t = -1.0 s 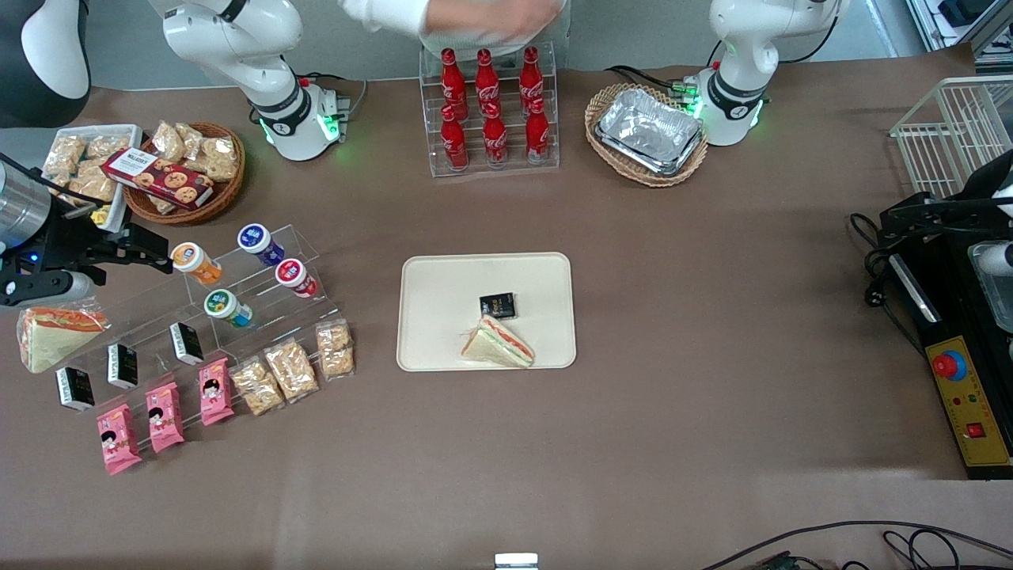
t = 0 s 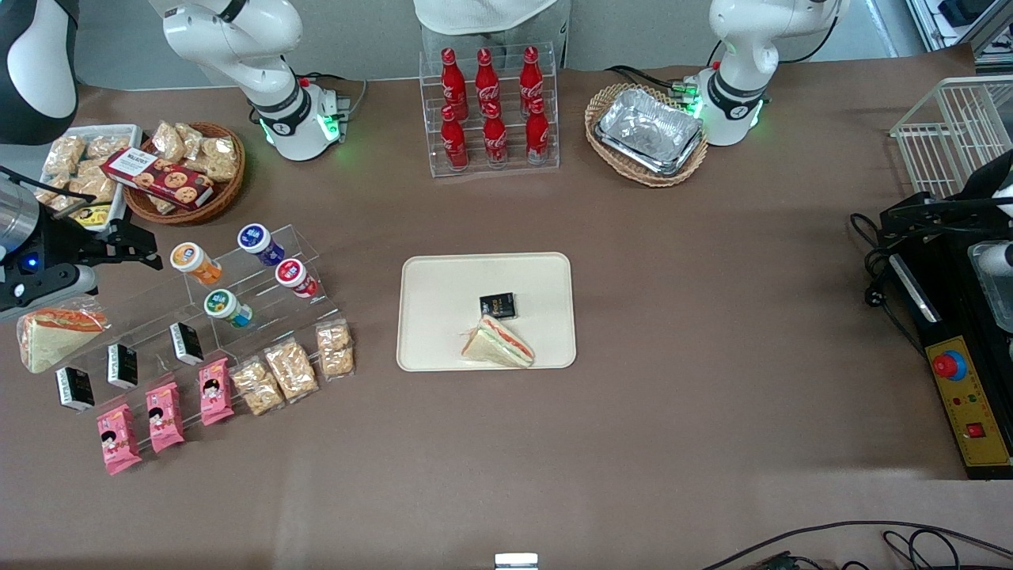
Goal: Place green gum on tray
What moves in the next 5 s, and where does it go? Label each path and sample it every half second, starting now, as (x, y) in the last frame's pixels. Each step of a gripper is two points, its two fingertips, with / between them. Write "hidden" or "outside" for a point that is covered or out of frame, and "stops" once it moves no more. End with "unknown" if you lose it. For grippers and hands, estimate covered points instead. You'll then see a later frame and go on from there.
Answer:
green gum bottle: (228, 307) (228, 307) (228, 307) (228, 307) (228, 307) (228, 307) (209, 309) (179, 287) (236, 256) (337, 228) (373, 248)
gripper: (101, 288)/(160, 265) (140, 290)/(192, 270) (175, 296)/(223, 278) (182, 314)/(228, 296) (198, 321)/(242, 304) (211, 319)/(238, 309) (200, 321)/(228, 311) (153, 297)/(185, 285) (183, 250)/(218, 242) (316, 224)/(348, 225) (386, 253)/(412, 257)

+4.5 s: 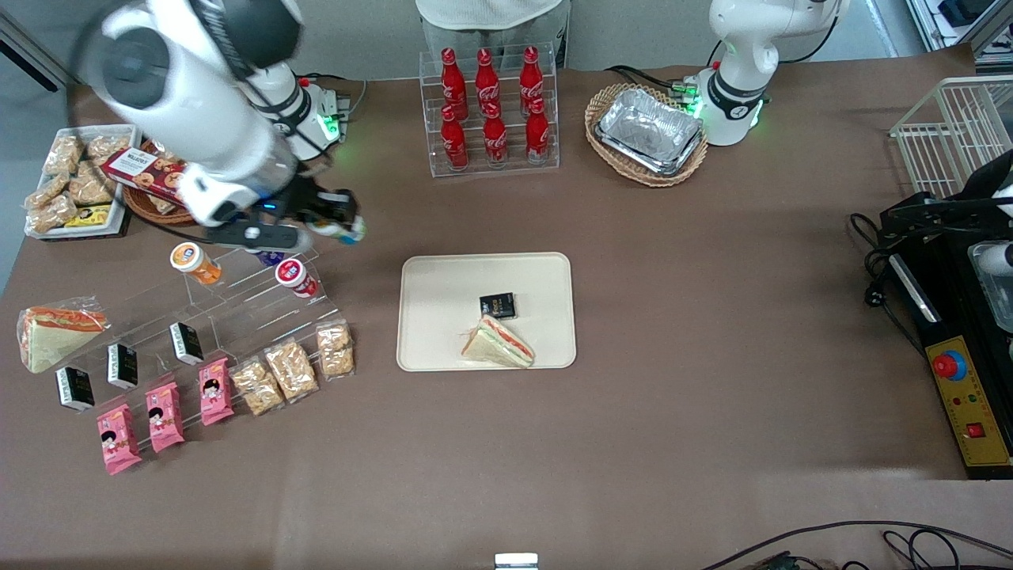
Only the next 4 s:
green gum bottle: (337, 228) (373, 248) (410, 268) (424, 278) stops
gripper: (316, 224)/(349, 225) (386, 253)/(412, 257) (404, 267)/(428, 272) (412, 277)/(435, 281) (410, 281)/(436, 286) (403, 279)/(440, 286) (395, 262)/(437, 270) (332, 227)/(387, 229) (192, 250)/(252, 244)

